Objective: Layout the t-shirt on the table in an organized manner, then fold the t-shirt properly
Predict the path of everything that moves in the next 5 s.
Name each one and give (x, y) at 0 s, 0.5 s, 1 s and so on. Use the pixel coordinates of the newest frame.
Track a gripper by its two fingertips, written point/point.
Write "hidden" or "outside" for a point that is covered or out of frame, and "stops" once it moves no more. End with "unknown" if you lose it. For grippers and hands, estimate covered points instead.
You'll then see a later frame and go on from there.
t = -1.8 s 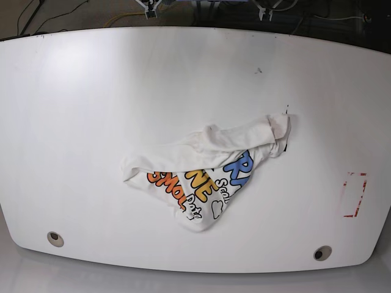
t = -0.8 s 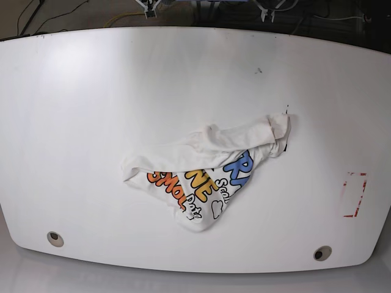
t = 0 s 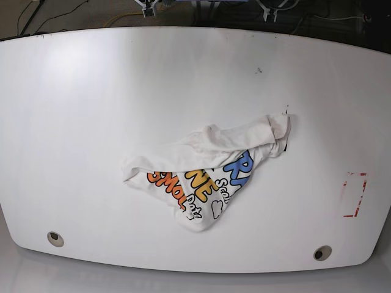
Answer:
robot's left gripper: (263, 2)/(263, 2) (265, 2)/(265, 2) (270, 3)/(270, 3) outside outside outside outside (289, 0)/(288, 0) (293, 10)/(293, 10) (303, 32)/(303, 32) (307, 67)/(307, 67)
robot's right gripper: (160, 0)/(157, 1) (162, 9)/(159, 10) (161, 4)/(158, 4) (161, 5)/(157, 5) (163, 3)/(160, 4) (161, 1)/(158, 2) outside outside outside (115, 27)/(111, 27) (125, 75)/(121, 76)

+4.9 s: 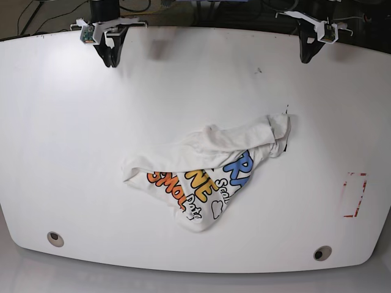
white printed t-shirt: (209, 167) (209, 167) (209, 167) (209, 167) (209, 167) (209, 167) (209, 167) (209, 167) (209, 164) (209, 157) (209, 153)
robot's left gripper: (306, 63)/(306, 63) (308, 76)/(308, 75) (315, 81)/(299, 78) (316, 81)/(299, 78) (333, 84)/(316, 82) (339, 85)/(322, 84) (339, 85)/(322, 83) (339, 85)/(322, 83) (338, 92)/(321, 90) (326, 112)/(310, 112) (308, 124)/(294, 126)
robot's right gripper: (116, 67)/(111, 67) (146, 104)/(131, 105) (145, 139)/(128, 141) (183, 137)/(161, 142) (205, 134)/(183, 140) (211, 139)/(190, 144) (227, 132)/(207, 139) (221, 138)/(214, 140) (209, 137)/(208, 138) (199, 131)/(198, 131) (194, 121)/(193, 121)

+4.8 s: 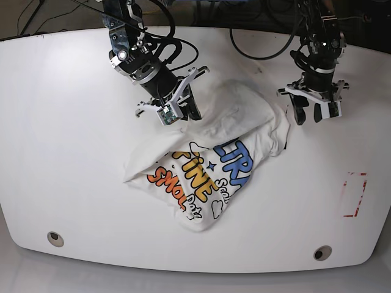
white printed t-shirt: (209, 153) (209, 152) (208, 152) (208, 152) (207, 153) (206, 154) (202, 173) (206, 212) (189, 225) (118, 207) (95, 218)
robot's left gripper: (317, 123)/(302, 125) (305, 123)/(291, 125) (298, 124)/(285, 127) (286, 139)/(273, 142) (273, 141)/(272, 141) (275, 140)/(274, 140) (272, 188)/(271, 188) (290, 265)/(289, 265) outside outside outside
robot's right gripper: (196, 122)/(195, 123) (196, 118)/(195, 119) (196, 119)/(195, 119) (196, 119)/(195, 119) (196, 119)/(195, 119) (184, 129)/(183, 130) (163, 173)/(162, 173) (121, 238)/(120, 238) (86, 289)/(85, 290) outside outside

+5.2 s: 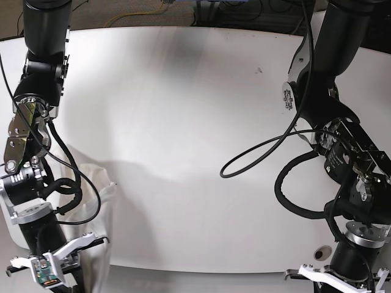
white printed t-shirt: (86, 223) (145, 223) (205, 214) (192, 180) (186, 178) (180, 175) (177, 174) stops
robot's left gripper: outside outside outside (346, 269)/(346, 269) (336, 240)/(335, 240) (332, 210)/(332, 210) (350, 178)/(350, 178) (342, 165)/(342, 165) (339, 165)/(339, 165) stops
robot's right gripper: outside outside outside (93, 221)/(92, 221) (112, 174)/(83, 175) (125, 142)/(92, 143) (149, 143)/(116, 147) (146, 139)/(115, 143) (144, 152)/(114, 157) (151, 147)/(121, 153) (140, 146)/(120, 150)

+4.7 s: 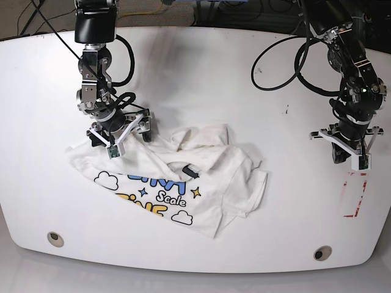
white printed t-shirt: (177, 174) (177, 174) (177, 175) (182, 174) (190, 169) (187, 162) (186, 160) (186, 159) (186, 159) (185, 159) (192, 159)
robot's left gripper: (339, 165)/(338, 165) (339, 165)/(338, 165) (338, 165)/(337, 165) (326, 163)/(325, 163) (311, 151)/(309, 151) (303, 161)/(278, 164) (281, 173)/(262, 178) (267, 185)/(250, 191) (259, 186)/(243, 192) (244, 183)/(243, 183) (254, 190)/(253, 190)
robot's right gripper: (148, 144)/(120, 150) (139, 146)/(121, 150) (133, 148)/(129, 148) (131, 161)/(129, 162) (130, 179)/(128, 180) (130, 177)/(128, 178) (133, 174)/(131, 175) (133, 174)/(132, 174) (133, 174)/(131, 175) (133, 174)/(131, 175) (126, 178)/(124, 178)

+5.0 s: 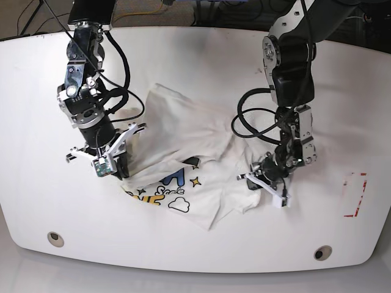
white printed t-shirt: (192, 159) (220, 166) (239, 200) (262, 233) (278, 258) (245, 253) (241, 235) (223, 186) (208, 154) (203, 153) (204, 146)
robot's left gripper: (254, 190)/(253, 190) (310, 226)/(310, 226) (353, 287)/(352, 287) outside outside outside (354, 285)/(353, 285) (313, 179)/(312, 179) (288, 117)/(288, 117) (287, 100)/(287, 100) (289, 101)/(272, 99)
robot's right gripper: (126, 178)/(124, 178) (112, 198)/(110, 198) (109, 256)/(107, 257) outside outside outside (95, 234)/(93, 235) (95, 173)/(93, 174) (88, 142)/(86, 143) (91, 125)/(88, 126) (107, 118)/(75, 129)

